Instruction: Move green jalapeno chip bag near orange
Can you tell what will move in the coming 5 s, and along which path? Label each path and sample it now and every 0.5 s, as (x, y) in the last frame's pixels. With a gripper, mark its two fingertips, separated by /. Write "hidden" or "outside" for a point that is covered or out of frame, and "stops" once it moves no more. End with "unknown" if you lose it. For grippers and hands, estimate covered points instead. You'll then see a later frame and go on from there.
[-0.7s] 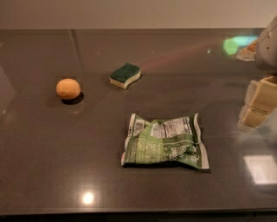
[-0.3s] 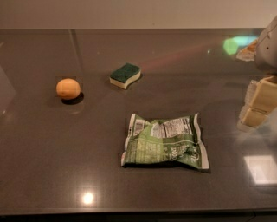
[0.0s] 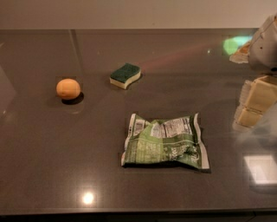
green jalapeno chip bag: (164, 141) (164, 141) (164, 141) (164, 141) (164, 141) (164, 141) (162, 139) (161, 137) (155, 130) (145, 119) (132, 108)
robot gripper: (239, 128)/(231, 59) (225, 141)/(215, 70) (212, 155)/(199, 82) (203, 168)/(186, 92) (192, 173)/(179, 101) (181, 173)/(173, 109) (176, 163)/(171, 115) (171, 153)/(169, 121) (164, 141)/(163, 117) (154, 128)/(154, 108) (140, 117)/(140, 98)

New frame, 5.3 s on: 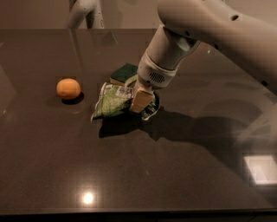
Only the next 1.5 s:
green jalapeno chip bag: (127, 102) (121, 96) (117, 94) (115, 93)
robot gripper: (134, 111)/(135, 93) (128, 105)/(128, 88) (124, 103)/(124, 86) (122, 102)/(122, 85)

